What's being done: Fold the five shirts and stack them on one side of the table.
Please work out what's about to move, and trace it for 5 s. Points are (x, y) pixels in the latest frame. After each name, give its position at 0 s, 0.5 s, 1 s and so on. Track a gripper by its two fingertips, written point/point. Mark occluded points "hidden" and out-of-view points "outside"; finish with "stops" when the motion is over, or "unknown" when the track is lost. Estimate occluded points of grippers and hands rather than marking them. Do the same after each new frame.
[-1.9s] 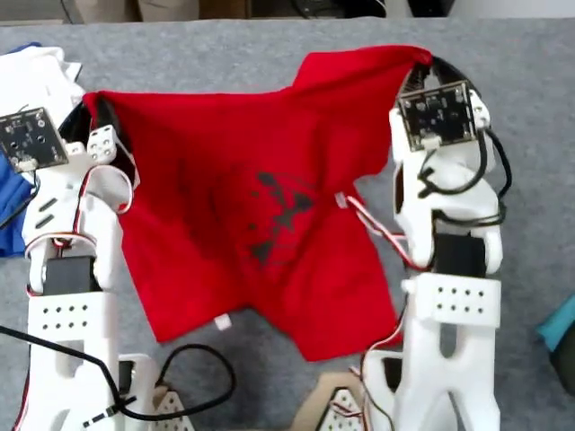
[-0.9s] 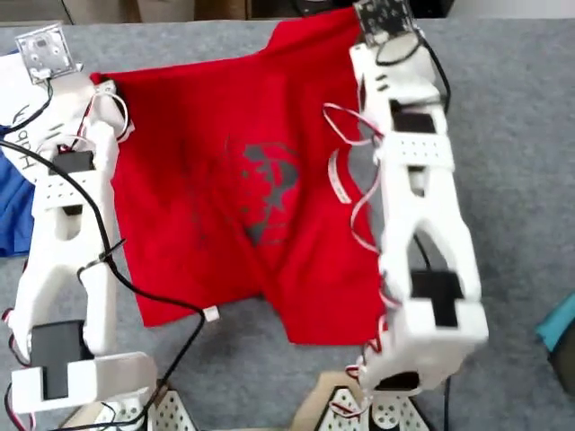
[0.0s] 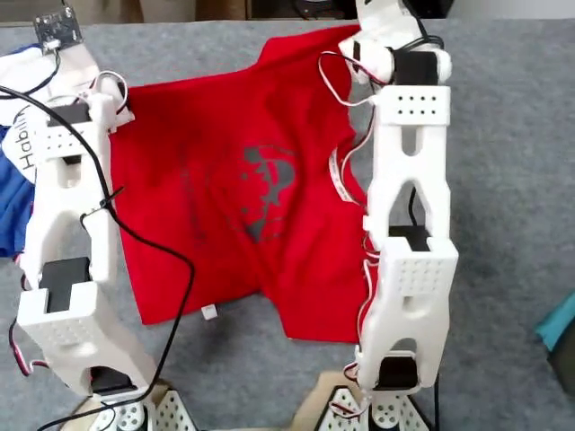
red T-shirt: (250, 187) (247, 205) (245, 205) (265, 181) (284, 158) (280, 165) (261, 193) (242, 221) (241, 231) stops
left gripper: (99, 101)/(108, 99) (93, 130)/(102, 127) (86, 122)/(95, 119) (50, 103)/(59, 100) (14, 85)/(22, 81) (21, 83)/(29, 80) (56, 94)/(66, 90) (92, 104)/(102, 99) (114, 150)/(124, 147) (121, 177)/(130, 174) (119, 185)/(128, 181)
right gripper: (364, 35)/(374, 31) (361, 76)/(371, 74) (358, 79)/(367, 76) (437, 62)/(454, 64) (516, 45)/(540, 52) (525, 34)/(560, 39) (489, 27)/(534, 26) (452, 19)/(508, 13) (318, 77)/(362, 66) (242, 116)/(278, 104) (222, 132)/(255, 119)

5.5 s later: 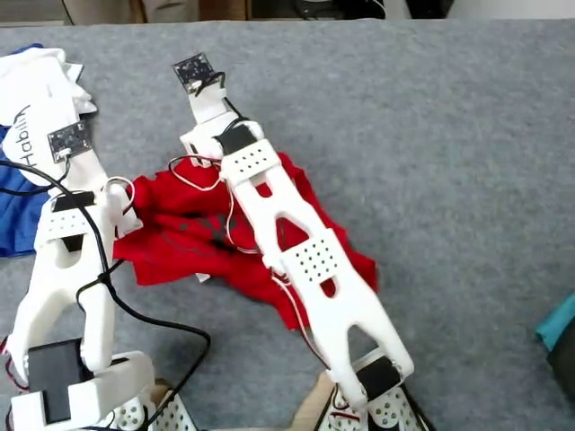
red T-shirt: (243, 233) (243, 233) (243, 230) (247, 220) (262, 192) (285, 187) (275, 214) (201, 275) (174, 280) (154, 284) (148, 285)
left gripper: (118, 192)/(127, 189) (118, 192)/(127, 189) (118, 192)/(127, 189) (116, 183)/(126, 179) (106, 136)/(119, 133) (77, 112)/(99, 108) (33, 145)/(62, 140) (38, 176)/(66, 173) (42, 173)/(65, 169) (27, 177)/(40, 173) (0, 190)/(2, 185)
right gripper: (201, 149)/(232, 135) (208, 145)/(220, 140) (214, 134)/(225, 130) (236, 105)/(246, 101) (328, 34)/(341, 30) (479, 26)/(492, 18) (572, 71)/(573, 71) (538, 128)/(542, 132) (352, 183)/(374, 165) (230, 247)/(256, 217) (212, 290)/(229, 263)

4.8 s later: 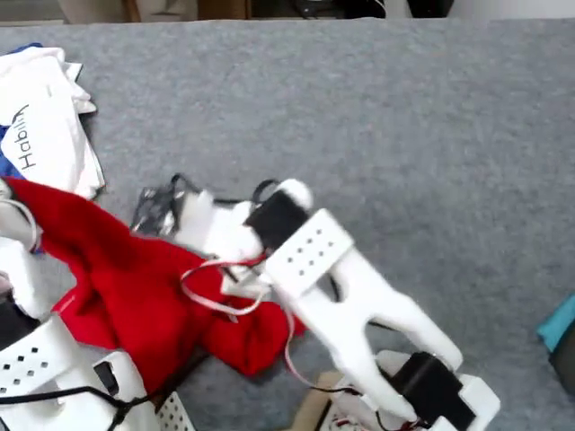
red T-shirt: (148, 286) (147, 284) (146, 282) (146, 280) (152, 272) (159, 265) (166, 257) stops
left gripper: (0, 186)/(3, 181) (0, 195)/(2, 190) (0, 204)/(1, 199) (0, 214)/(0, 207) (0, 216)/(1, 210) (0, 218)/(2, 212) stops
right gripper: (213, 295)/(228, 266) (211, 284)/(229, 259) (210, 273)/(231, 251) (208, 262)/(232, 244) (210, 251)/(235, 232) (211, 241)/(239, 220) (213, 230)/(243, 207) (213, 238)/(240, 216) (212, 245)/(238, 224) (212, 244)/(236, 224) (206, 237)/(231, 215)

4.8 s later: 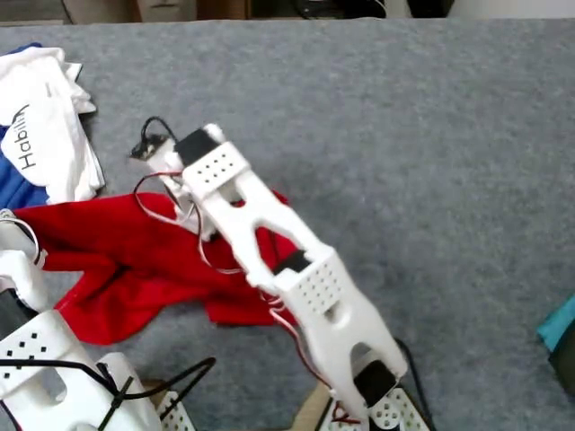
right gripper: (208, 238)/(234, 216) (201, 235)/(227, 214) (205, 252)/(230, 230) (206, 257)/(231, 234) (210, 270)/(234, 247) (213, 258)/(238, 236) (214, 247)/(240, 225) (208, 249)/(234, 226) stops

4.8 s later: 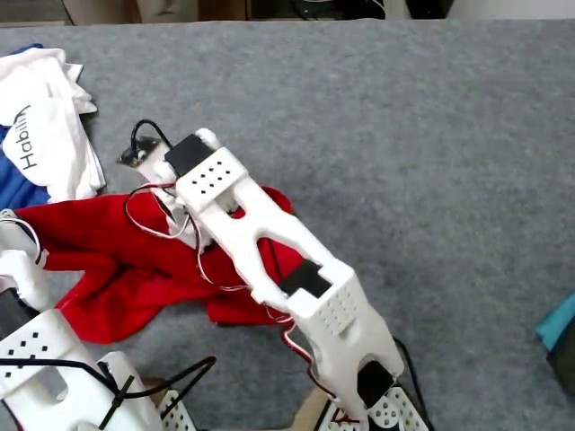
red T-shirt: (166, 258) (166, 258) (166, 258) (166, 259) (165, 257) (162, 249) (161, 246) (162, 249) (162, 249) (161, 241) (162, 219)
left gripper: (0, 220)/(3, 215) (0, 220)/(3, 215) (1, 227)/(10, 222) (2, 230)/(13, 224) (1, 221)/(8, 216) (0, 187)/(0, 182) (0, 178)/(8, 173) (0, 186)/(13, 181) (0, 186)/(13, 181) (0, 185)/(12, 181) (0, 179)/(9, 174)
right gripper: (203, 242)/(229, 220) (210, 264)/(234, 241) (210, 265)/(234, 242) (214, 247)/(240, 226) (214, 213)/(244, 193) (209, 177)/(249, 154) (206, 189)/(243, 167) (205, 212)/(234, 193) (212, 211)/(230, 199) (213, 181)/(224, 176) (224, 117)/(237, 111)

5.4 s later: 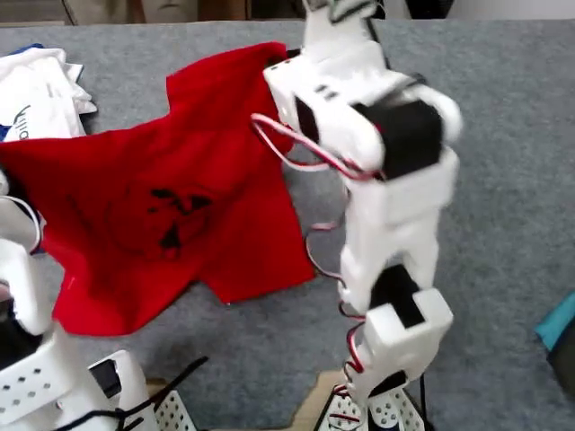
red T-shirt: (175, 199) (243, 191) (295, 203) (274, 203) (258, 192) (255, 178) (258, 170) (257, 187) (256, 205) (257, 216) (259, 226)
left gripper: (0, 157)/(0, 153) (0, 135)/(0, 131) (0, 145)/(1, 141) (35, 138)/(47, 133) (70, 112)/(85, 107) (100, 83)/(111, 80) (119, 76)/(129, 74) (123, 108)/(132, 106) (124, 142)/(135, 140) (131, 167)/(142, 166) (141, 185)/(152, 184)
right gripper: (288, 54)/(304, 48) (428, 68)/(465, 59) (532, 63)/(571, 62) (435, 23)/(459, 20) (358, 9)/(374, 3) (329, 8)/(341, 5) (343, 4)/(354, 1) (351, 41)/(362, 38) (353, 78)/(363, 76) (353, 101)/(364, 98) (353, 130)/(364, 127)

